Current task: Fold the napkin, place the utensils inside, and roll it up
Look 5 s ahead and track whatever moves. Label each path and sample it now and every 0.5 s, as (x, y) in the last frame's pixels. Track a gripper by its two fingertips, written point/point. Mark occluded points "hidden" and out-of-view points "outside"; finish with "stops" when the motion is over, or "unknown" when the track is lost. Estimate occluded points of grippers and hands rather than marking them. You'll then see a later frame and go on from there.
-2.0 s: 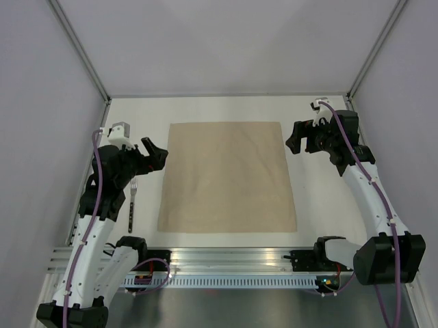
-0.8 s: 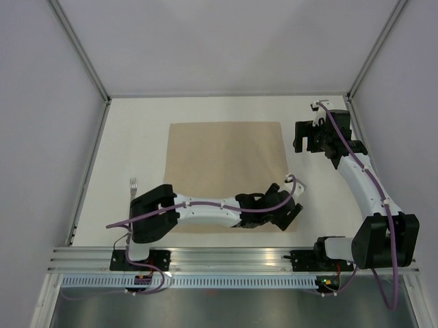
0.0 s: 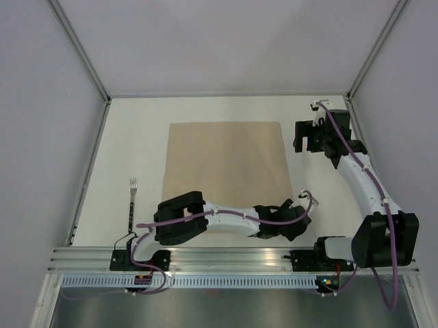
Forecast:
beige cloth napkin: (227, 176) (228, 178) (231, 180) (225, 175) (216, 169) (210, 164) (208, 162) stops
robot's left gripper: (287, 219)/(297, 229) (293, 225)/(294, 225) (296, 225)/(296, 225) (265, 179)/(265, 179) (231, 154)/(231, 154) (200, 138)/(200, 138) (193, 128)/(193, 128) (189, 123)/(189, 123) (187, 122)/(187, 122) (187, 121)/(187, 121) (170, 125)/(181, 119)

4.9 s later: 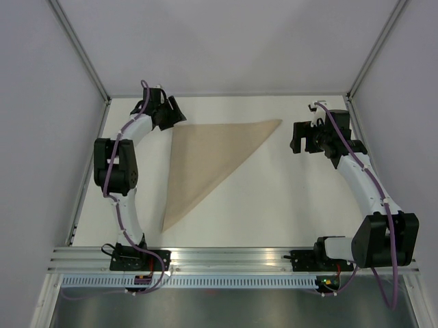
fork with dark handle: hidden (132, 205) (132, 205) (132, 205) (135, 204) (142, 202) (144, 197) (144, 195) (144, 192) (153, 159) (209, 151)
robot's left gripper: (174, 125)/(185, 119) (138, 153)/(150, 143) (124, 186)/(136, 176) (129, 202)/(140, 194) (134, 199)/(141, 194) (138, 194)/(141, 191) (138, 188)/(145, 182) (141, 203)/(149, 197) (145, 197)/(145, 197) (141, 155)/(141, 155) (209, 154)/(209, 154)
robot's right gripper: (292, 144)/(313, 142) (286, 149)/(306, 146) (281, 157)/(298, 154) (281, 157)/(298, 154) (280, 158)/(298, 156) (280, 158)/(298, 156) (280, 158)/(298, 156) (281, 158)/(299, 156) (281, 158)/(299, 156) (281, 158)/(299, 156) (287, 150)/(306, 146)

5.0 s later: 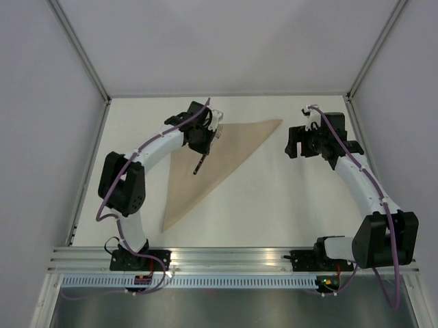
fork with dark handle: (208, 150) (224, 167) (224, 171) stops
robot's left gripper: (207, 153)/(207, 153) (225, 168)/(225, 168) (224, 174)/(224, 174) (225, 173)/(225, 173) (224, 175)/(224, 175) (223, 174)/(223, 174) (219, 170)/(225, 175) (208, 135)/(219, 139) (137, 120)/(152, 121) (130, 132)/(145, 132) (129, 132)/(143, 132)
robot's right gripper: (286, 150)/(305, 146) (289, 150)/(308, 146) (289, 150)/(308, 146) (288, 151)/(308, 147) (288, 151)/(308, 147) (288, 151)/(308, 147) (288, 151)/(308, 147) (267, 157)/(284, 149) (199, 205)/(205, 191) (176, 229)/(177, 213) (168, 234)/(168, 220)

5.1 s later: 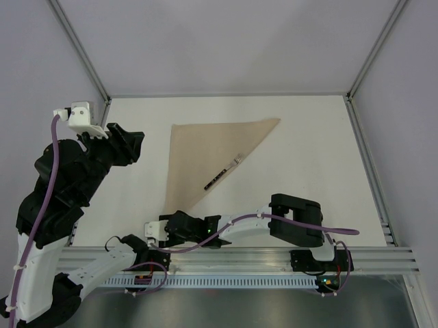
beige cloth napkin: (205, 159) (205, 159) (205, 159) (205, 158) (207, 156) (210, 152) (213, 150) stops
robot's left gripper: (129, 132)/(143, 132) (129, 132)/(143, 131) (131, 133)/(145, 132) (131, 134)/(145, 133) (135, 133)/(149, 133) (151, 130)/(164, 130) (166, 130)/(179, 131) (174, 133)/(186, 134) (176, 137)/(188, 138) (179, 140)/(191, 141) (181, 140)/(193, 141)
robot's right gripper: (167, 233)/(167, 219) (166, 231)/(166, 219) (166, 226)/(166, 223) (165, 223)/(165, 223) (166, 202)/(166, 202) (200, 161)/(200, 161) (230, 154)/(230, 154) (239, 151)/(239, 151) (237, 154)/(243, 148) (259, 121)/(269, 117) (273, 128)/(284, 129)

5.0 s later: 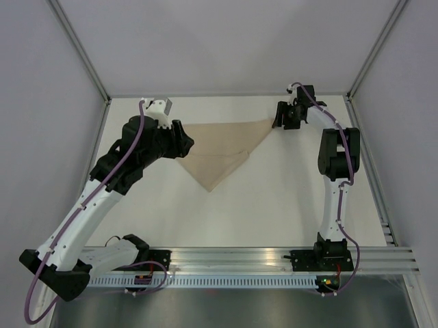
beige cloth napkin: (214, 149) (214, 149) (214, 149) (212, 149) (209, 151) (207, 153) stops
robot's left gripper: (181, 140)/(193, 141) (181, 142)/(193, 143) (180, 142)/(191, 143) (180, 144)/(192, 145) (180, 144)/(191, 145) (179, 144)/(191, 145) (179, 144)/(191, 145) (179, 144)/(191, 145) (177, 144)/(191, 145) (177, 143)/(190, 141) (179, 155)/(179, 155)
robot's right gripper: (273, 127)/(284, 128) (271, 124)/(277, 126) (273, 127)/(273, 127) (264, 118)/(264, 118) (233, 143)/(233, 143) (215, 165)/(215, 165) (213, 175)/(213, 175) (213, 183)/(214, 181) (204, 181)/(208, 171) (215, 152)/(222, 143) (239, 143)/(247, 137)

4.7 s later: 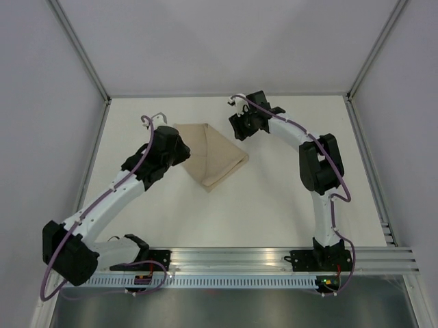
beige cloth napkin: (206, 154) (206, 154) (207, 154) (211, 154) (215, 154) (220, 156) stops
robot's left gripper: (183, 151)/(187, 148) (172, 162)/(172, 162) (173, 166)/(173, 166) (180, 154)/(180, 154) (194, 143)/(194, 143) (197, 141)/(198, 140) (174, 117)/(180, 113) (163, 123)/(173, 120) (160, 127)/(171, 124) (161, 128)/(173, 125) (166, 136)/(177, 133)
robot's right gripper: (236, 137)/(244, 130) (240, 145)/(248, 139) (242, 147)/(249, 141) (246, 159)/(253, 153) (245, 175)/(250, 169) (249, 178)/(255, 170) (246, 168)/(252, 158) (219, 187)/(223, 172) (212, 190)/(215, 175) (217, 184)/(220, 173) (218, 182)/(219, 176)

